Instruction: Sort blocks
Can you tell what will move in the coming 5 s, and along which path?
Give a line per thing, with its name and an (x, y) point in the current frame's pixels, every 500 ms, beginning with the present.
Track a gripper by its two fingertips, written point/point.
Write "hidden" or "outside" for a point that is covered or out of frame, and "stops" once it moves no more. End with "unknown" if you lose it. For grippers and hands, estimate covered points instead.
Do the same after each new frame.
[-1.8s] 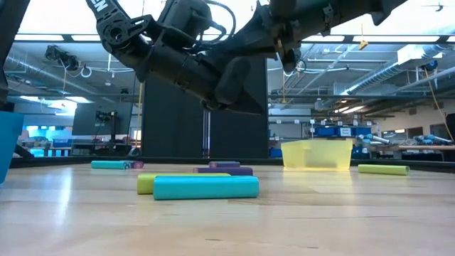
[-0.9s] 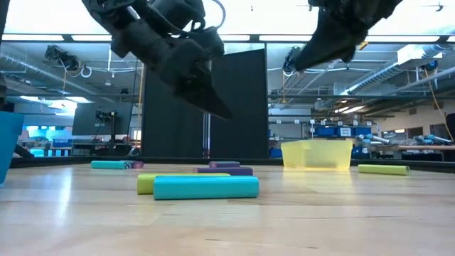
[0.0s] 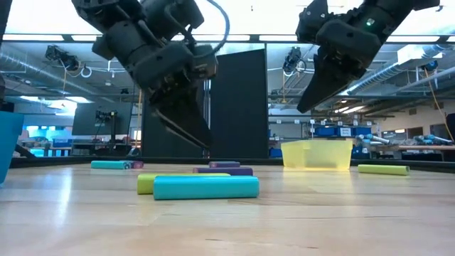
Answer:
purple block: (223, 172) (226, 168) (229, 172) (231, 171) (255, 137) (273, 107) (278, 102) (292, 94) (306, 97) (308, 139) hidden
robot's left gripper: (211, 150)/(212, 146) (206, 174)/(210, 172) (209, 178)/(209, 180) (211, 176)/(210, 179) (233, 142)/(234, 143) (258, 109)/(260, 109) (259, 109)/(261, 108) (256, 106)/(262, 107) (264, 97)/(273, 93) (263, 98)/(271, 94) (263, 100)/(270, 97)
robot's right gripper: (301, 110)/(302, 111) (296, 111)/(297, 111) (289, 107)/(290, 108) (285, 108)/(286, 109) (267, 95)/(268, 99) (271, 101)/(270, 103) (277, 107)/(276, 108) (277, 97)/(276, 98) (305, 99)/(309, 99) (309, 142)/(314, 141) (308, 147)/(318, 146)

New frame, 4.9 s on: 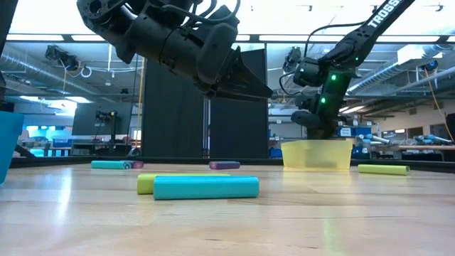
teal block: hidden hidden hidden hidden hidden (216, 164) (215, 164) (231, 129) (241, 88) (244, 59) (242, 47)
purple block: (225, 165) (225, 165) (225, 165) (225, 165) (224, 165) (231, 165) (235, 166) stops
robot's left gripper: (263, 99)/(271, 96) (252, 116)/(257, 119) (239, 122)/(241, 121) (211, 144)/(215, 144) (214, 162)/(224, 162) (206, 166)/(216, 167) (207, 167)/(212, 169) (219, 142)/(221, 139) (240, 80)/(237, 69) (240, 70)/(236, 58) (238, 61)/(232, 48)
robot's right gripper: (310, 148)/(318, 147) (307, 132)/(316, 132) (293, 101)/(295, 101) (280, 112)/(285, 113) (277, 110)/(283, 111) (277, 109)/(283, 111) (278, 109)/(283, 110) (284, 98)/(284, 97) (274, 67)/(272, 66) (265, 46)/(264, 47) (265, 32)/(263, 35)

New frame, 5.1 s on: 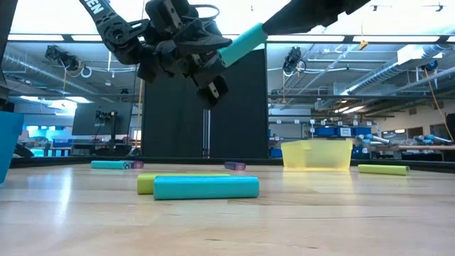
teal block: (242, 45) (249, 19) (250, 15) (253, 31) (254, 23) (256, 13) (261, 10) (267, 11) hidden hidden hidden
robot's left gripper: (236, 59)/(231, 46) (245, 34)/(238, 19) (244, 34)/(237, 20) (250, 38)/(244, 24) (247, 37)/(240, 23) (247, 32)/(241, 18) (252, 28)/(246, 13) (252, 19)/(252, 19) (262, 31)/(261, 29) (264, 38)/(264, 37) (262, 33)/(262, 32)
robot's right gripper: (265, 30)/(262, 33) (262, 16)/(257, 24) (260, 23)/(260, 23) (281, 6)/(277, 12) outside/(273, 4) outside/(264, 10) outside/(263, 4) outside/(267, 5) outside/(317, 4) outside outside

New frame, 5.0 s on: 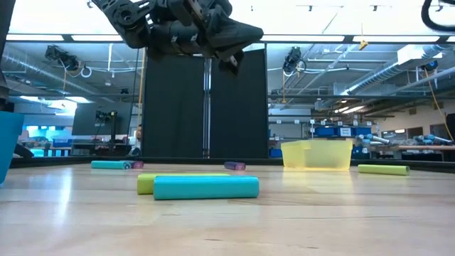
yellow-green block: (183, 183) (183, 183) (183, 183) (183, 183) (183, 183) (183, 183) (183, 183) (181, 167) (178, 140) (174, 112) (20, 84)
teal block: (206, 188) (206, 188) (206, 188) (206, 188) (206, 188) (206, 188) (211, 188) (213, 188) stops
robot's left gripper: (262, 33)/(262, 32) (262, 45)/(262, 45) (250, 62)/(249, 61) (204, 74)/(203, 74) (154, 86)/(147, 80) (160, 140)/(146, 124) (158, 179)/(140, 178) (165, 186)/(153, 191) (181, 181)/(174, 185) (171, 136)/(162, 135) outside
robot's right gripper: outside outside outside (323, 73)/(316, 85) (285, 114)/(282, 120) (280, 110)/(277, 115) (275, 106)/(272, 111) stops

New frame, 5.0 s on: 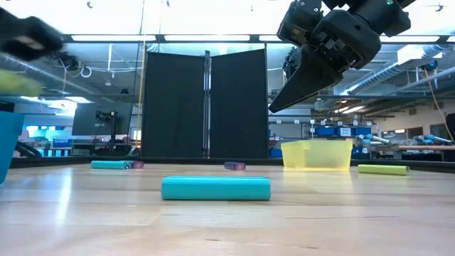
purple block: (132, 164) (132, 164) (132, 164) (132, 164) (132, 164) (132, 164) (132, 164) (132, 164) (133, 164) (134, 164) (169, 145)
robot's left gripper: outside outside outside outside (84, 73)/(83, 73) (139, 117)/(139, 117) (130, 134)/(130, 134) (121, 146)/(119, 146) (136, 158)/(125, 161) (131, 169)/(121, 171) (166, 147)/(163, 149)
robot's right gripper: (276, 106)/(272, 110) (273, 108)/(270, 112) (272, 108)/(269, 111) (273, 93)/(272, 97) (273, 78)/(274, 83) (264, 108)/(267, 111) (267, 110)/(268, 113) (271, 112)/(271, 115) (274, 115)/(274, 117) (276, 117)/(275, 119) (281, 96)/(285, 102)

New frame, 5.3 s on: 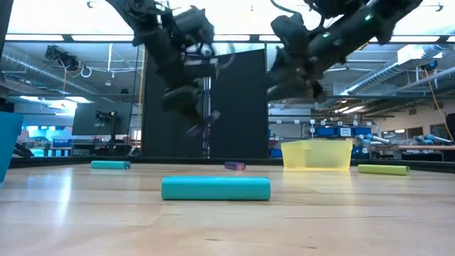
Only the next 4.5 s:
purple block: (203, 124) (228, 105) (243, 100) (255, 99) (266, 100) hidden hidden hidden hidden hidden
robot's left gripper: (202, 126)/(201, 129) (229, 104)/(231, 106) (246, 98)/(249, 100) (249, 97)/(251, 98) (255, 91)/(256, 91) (260, 88)/(260, 88) (248, 89)/(249, 88) (244, 93)/(244, 93) (241, 83)/(242, 83) (245, 75)/(245, 74)
robot's right gripper: (260, 91)/(267, 100) (248, 80)/(255, 90) (249, 80)/(256, 89) (253, 87)/(256, 91) (264, 85)/(267, 88) (313, 113)/(317, 113) (298, 132)/(302, 133) (296, 129)/(308, 132) (314, 93)/(318, 96) (295, 71)/(295, 77)

